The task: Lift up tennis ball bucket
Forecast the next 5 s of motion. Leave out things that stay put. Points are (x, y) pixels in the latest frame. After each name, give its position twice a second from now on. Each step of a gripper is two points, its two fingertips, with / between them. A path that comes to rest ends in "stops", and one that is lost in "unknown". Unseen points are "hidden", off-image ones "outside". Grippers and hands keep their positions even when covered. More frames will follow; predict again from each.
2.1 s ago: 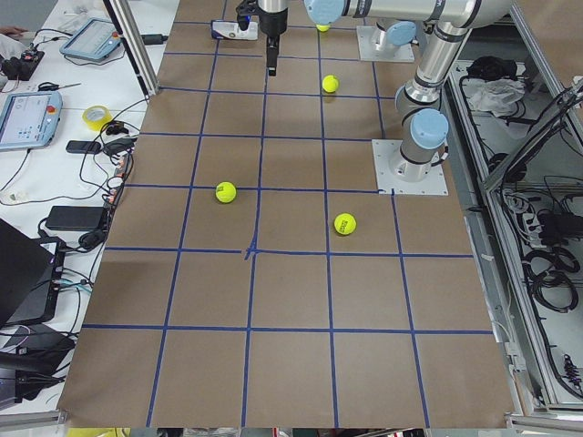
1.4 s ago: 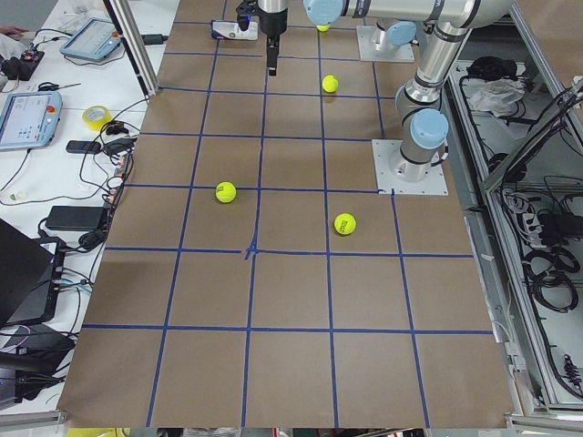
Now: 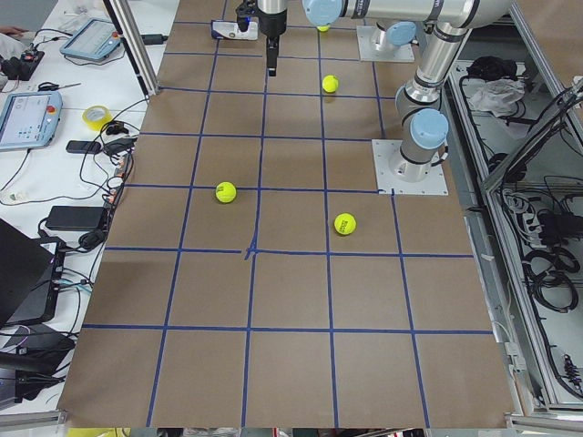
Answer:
white and blue tennis ball can: (234, 30) (234, 30) (234, 30) (234, 30) (234, 30) (234, 29) (234, 28) (233, 27) (234, 35) (235, 46) (235, 69)
robot's right gripper: outside outside outside (237, 7)/outside (230, 28)/(232, 16) (232, 38)/(234, 26) (233, 40)/(234, 30) (233, 38)/(234, 30) (233, 34)/(232, 25) (237, 50)/(230, 41) (242, 71)/(229, 66)

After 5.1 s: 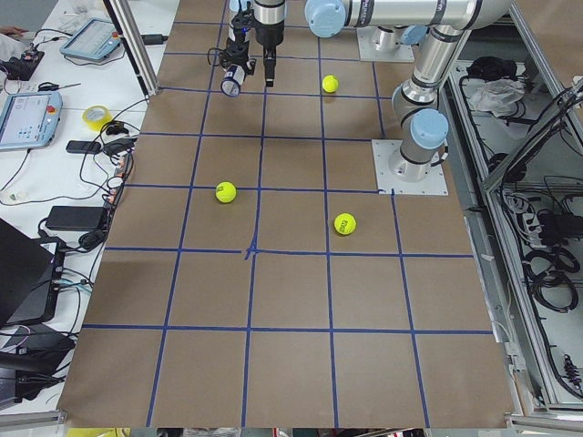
white and blue tennis ball can: (235, 76) (235, 88) (235, 99) (235, 105) stops
robot's left gripper: (270, 88)/(269, 68) (270, 88)/(269, 68) (270, 88)/(270, 68) (270, 88)/(270, 68) (270, 88)/(270, 68) (269, 89)/(269, 70) (257, 94)/(257, 73) (248, 105)/(248, 83) (238, 112)/(239, 89) (233, 118)/(233, 95) (232, 122)/(231, 99)
robot's right gripper: (243, 78)/(229, 73) (244, 95)/(229, 93) (243, 106)/(228, 105) (247, 105)/(225, 103) (245, 82)/(223, 80) (248, 30)/(226, 23) outside outside outside outside outside

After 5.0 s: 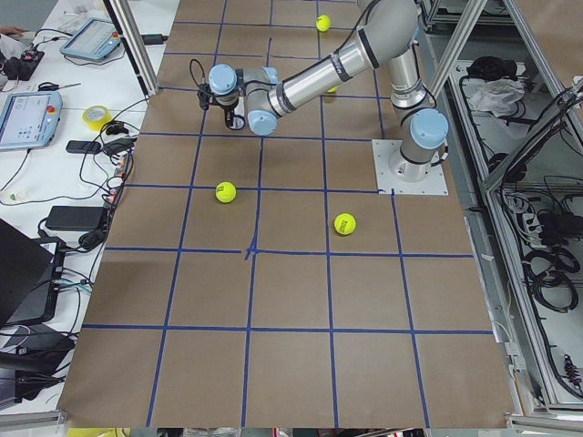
white and blue tennis ball can: (235, 105) (235, 105) (234, 102) (224, 101) (212, 101) (213, 100) (223, 97) (226, 95) (229, 92) stops
robot's left gripper: (232, 122)/(231, 99) (235, 124)/(234, 101) (235, 118)/(234, 102) (224, 107)/(223, 102) (205, 95)/(204, 94) (205, 83)/(205, 83) (220, 77)/(220, 77) (227, 75)/(227, 75) (226, 72)/(226, 72) (223, 74)/(228, 65) (227, 61)/(235, 46)

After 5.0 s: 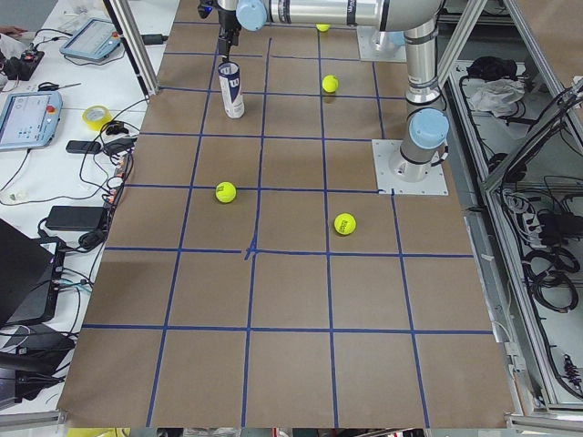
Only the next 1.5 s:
robot's left gripper: (226, 62)/(235, 46) (244, 58)/(249, 40) (255, 69)/(255, 50) (266, 73)/(268, 54)

